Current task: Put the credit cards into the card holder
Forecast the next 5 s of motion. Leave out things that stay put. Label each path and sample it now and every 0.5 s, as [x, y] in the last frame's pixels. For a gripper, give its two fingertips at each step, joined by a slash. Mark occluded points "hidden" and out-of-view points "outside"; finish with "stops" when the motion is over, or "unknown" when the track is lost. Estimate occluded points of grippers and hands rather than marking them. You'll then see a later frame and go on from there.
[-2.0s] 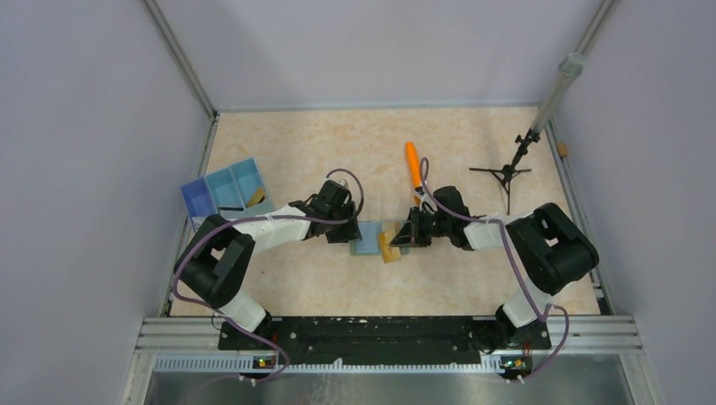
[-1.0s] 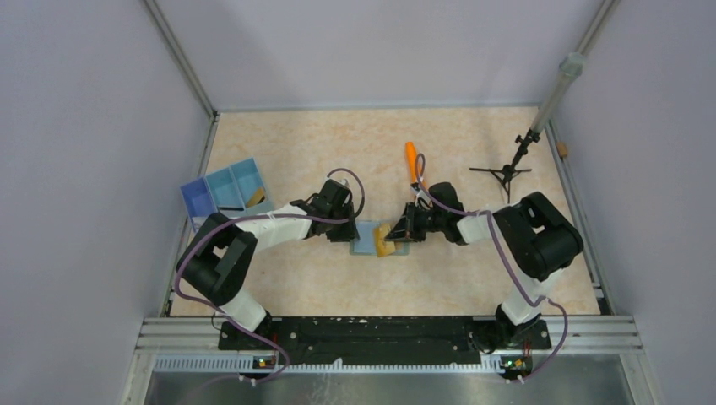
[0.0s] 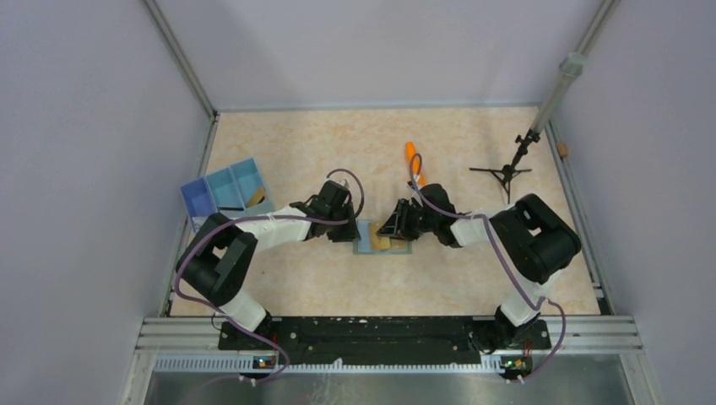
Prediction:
gold credit card: [380, 235] [395, 236] [390, 235] [386, 235] stops
gold credit card: [256, 198] [256, 198] [256, 198] [256, 198] [256, 198] [256, 198] [256, 198] [256, 198] [257, 198] [259, 197] [288, 205]
robot's left gripper: [353, 238]/[359, 237] [353, 241]/[359, 240] [366, 241]/[373, 239] [368, 241]/[374, 238] [350, 235]/[367, 231] [267, 197]/[295, 186] [251, 201]/[277, 191] [257, 203]/[283, 195] [264, 192]/[281, 186] [268, 192]/[272, 190] [264, 191]/[264, 191]
robot's right gripper: [378, 233]/[383, 235] [387, 225]/[404, 225] [391, 234]/[402, 233] [382, 240]/[392, 239] [380, 226]/[396, 223] [407, 219]/[429, 217] [407, 227]/[428, 223] stops

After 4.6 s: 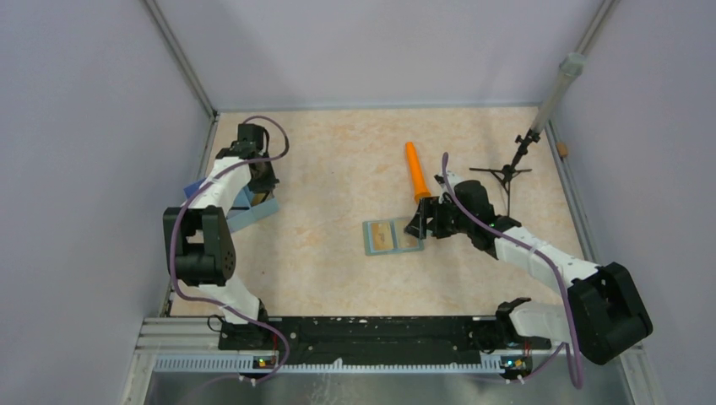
gold credit card: [260, 197] [299, 208] [338, 220] [377, 231] [388, 240] [390, 232] [390, 228] [387, 235] [387, 239] [391, 239] [393, 239]
robot's left gripper: [269, 191]/[270, 190] [261, 191]/[261, 191] [277, 176]/[277, 176] [363, 224]/[363, 224] [377, 233]/[377, 233] [385, 230]/[389, 231] [392, 227]/[392, 227] [387, 238]/[387, 238] stops
robot's right gripper: [406, 229]/[425, 226] [406, 229]/[425, 226] [402, 225]/[419, 218] [395, 237]/[401, 223] [391, 245]/[391, 245] [392, 235]/[392, 235] [395, 230]/[403, 224] [429, 228]/[447, 230] [430, 232]/[440, 233] [433, 228]/[434, 228] [435, 227]/[435, 227]

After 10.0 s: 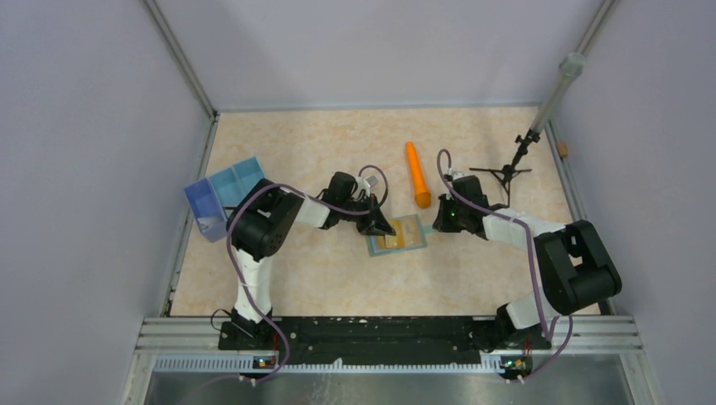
gold credit card: [394, 234] [394, 234] [394, 234] [395, 234] [397, 231] [396, 229] [396, 228] [400, 228] [403, 228] [409, 229] [411, 230]
robot's left gripper: [394, 232]/[394, 232] [393, 232]/[393, 232] [394, 232]/[394, 232] [395, 232]/[395, 232] [400, 232]/[400, 232] [391, 223]/[401, 220] [379, 224]/[395, 221] [384, 231]/[398, 230] [393, 229]/[406, 228] [400, 229]/[412, 226] [401, 228]/[416, 225]

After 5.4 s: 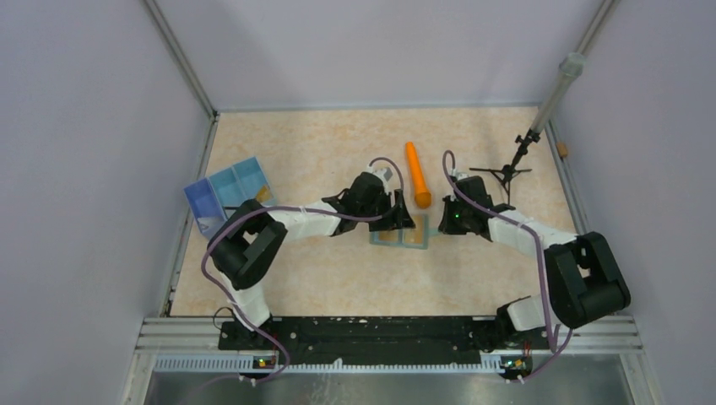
green card holder: [399, 229] [403, 228] [397, 229] [393, 229] [392, 229] [392, 228] [391, 230] [390, 230] [389, 229] [387, 220] [385, 205]
robot's left gripper: [395, 227]/[414, 225] [368, 220]/[389, 216] [354, 236]/[371, 230] [340, 235]/[359, 228] [337, 227]/[357, 219] [351, 216]/[372, 210] [363, 224]/[387, 219] [365, 228]/[380, 227] [366, 227]/[377, 227] [354, 220]/[377, 217] [372, 189]/[397, 181]
robot's right gripper: [441, 228]/[441, 228] [434, 212]/[434, 212] [397, 217]/[397, 217] [366, 234]/[370, 233] [375, 200]/[394, 195] [414, 216]/[428, 216] [395, 231]/[410, 230] [391, 230]/[407, 228] [393, 239]/[400, 240] [397, 229]/[398, 229] [394, 212]/[394, 212]

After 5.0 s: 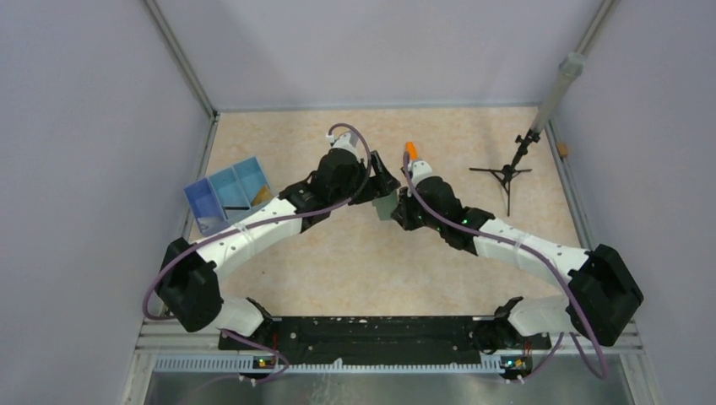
green card holder: [385, 204] [383, 206] [378, 206] [374, 212] [375, 216] [376, 219] [373, 221] stops
robot's left gripper: [373, 190]/[397, 182] [372, 197]/[394, 188] [382, 197]/[382, 197] [364, 207]/[365, 206] [371, 208]/[371, 208] [374, 208]/[379, 208] [373, 212]/[375, 212] [370, 209]/[372, 209] [370, 210]/[372, 211] [364, 214]/[372, 215] [361, 225]/[365, 224]
robot's right gripper: [394, 213]/[395, 213] [389, 217]/[390, 217] [386, 224]/[392, 221] [393, 207]/[419, 198] [386, 224]/[396, 217] [383, 223]/[383, 223] [379, 226]/[379, 226] [377, 230]/[385, 224] [377, 226]/[377, 226] [380, 228]/[380, 228] [384, 225]/[384, 225]

